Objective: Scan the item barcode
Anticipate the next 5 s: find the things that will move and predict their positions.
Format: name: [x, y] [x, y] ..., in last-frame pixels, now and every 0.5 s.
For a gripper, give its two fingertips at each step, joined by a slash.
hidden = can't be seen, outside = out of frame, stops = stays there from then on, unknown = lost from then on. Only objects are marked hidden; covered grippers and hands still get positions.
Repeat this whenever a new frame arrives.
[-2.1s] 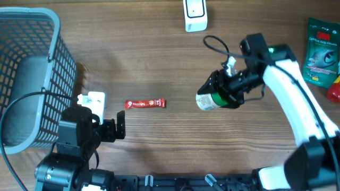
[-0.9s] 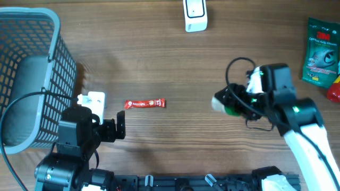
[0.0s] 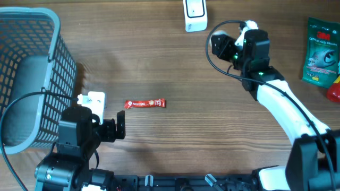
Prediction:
small jar with green lid: [220, 42] [207, 18] [198, 5] [195, 2] hidden hidden [305, 85] [311, 88] [316, 90] [320, 92] [320, 92]
robot's right gripper: [213, 34]/[226, 39] [196, 17]/[212, 14] outside outside outside [289, 18]/[307, 25] [297, 78]/[311, 89] [312, 81]/[329, 95] [321, 74]/outside [292, 43]/[301, 65] [186, 66]/[203, 61]

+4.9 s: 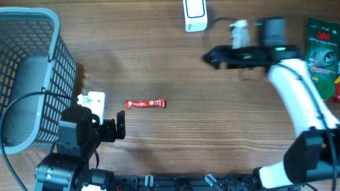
red Nescafe sachet: [145, 103] [145, 103] [145, 103] [145, 103] [151, 100] [162, 98] [165, 101] [167, 101] [168, 99] [169, 96] [180, 86]
robot's right gripper: [202, 59]/[218, 58] [153, 89]/[164, 74] [145, 101]/[151, 87] [140, 109]/[142, 98] [143, 96]/[143, 96] [167, 92]/[167, 92] [164, 104]/[164, 104] [162, 98]/[162, 99] [161, 97]/[161, 97] [164, 94]/[164, 94] [170, 90]/[170, 91]

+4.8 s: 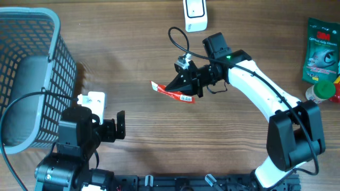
red Nescafe sachet: [173, 93] [191, 76] [209, 60] [222, 43] [211, 23] [203, 8] [203, 9] [255, 16] [315, 48] [326, 57] [326, 58]
robot's right gripper: [166, 91]/[166, 91] [195, 93]/[195, 93] [223, 68]/[223, 68] [223, 36]/[223, 36] [213, 12]/[214, 12] outside outside [263, 11]/[263, 11] [328, 48]/[329, 48] [330, 26]/outside outside

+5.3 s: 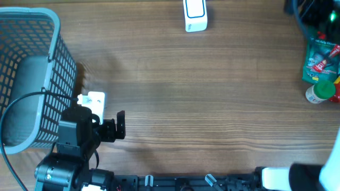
robot's right gripper: outside/[319, 6] [278, 43]/[309, 60] [276, 40]/[311, 52] [284, 50]/[320, 57] [270, 71]/[297, 76] [285, 92]/[284, 110] [282, 89]/[280, 98] [264, 91]/[282, 97] [256, 94]/[280, 99] stops

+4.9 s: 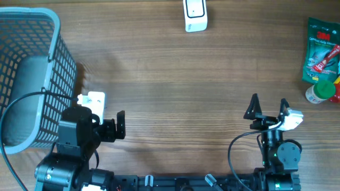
robot's left gripper: [92, 110]/[123, 113] [92, 110]/[123, 113] [92, 110]/[122, 113] [80, 97]/[114, 100] [90, 95]/[121, 99] [95, 99]/[124, 102] stops
robot's right gripper: [255, 95]/[281, 99] [253, 95]/[283, 98] [253, 95]/[283, 98] [253, 95]/[283, 98] [253, 95]/[283, 98] [253, 95]/[283, 98] [253, 95]/[283, 98] [253, 95]/[283, 98] [253, 95]/[283, 98] [248, 96]/[278, 97] [248, 96]/[277, 97]

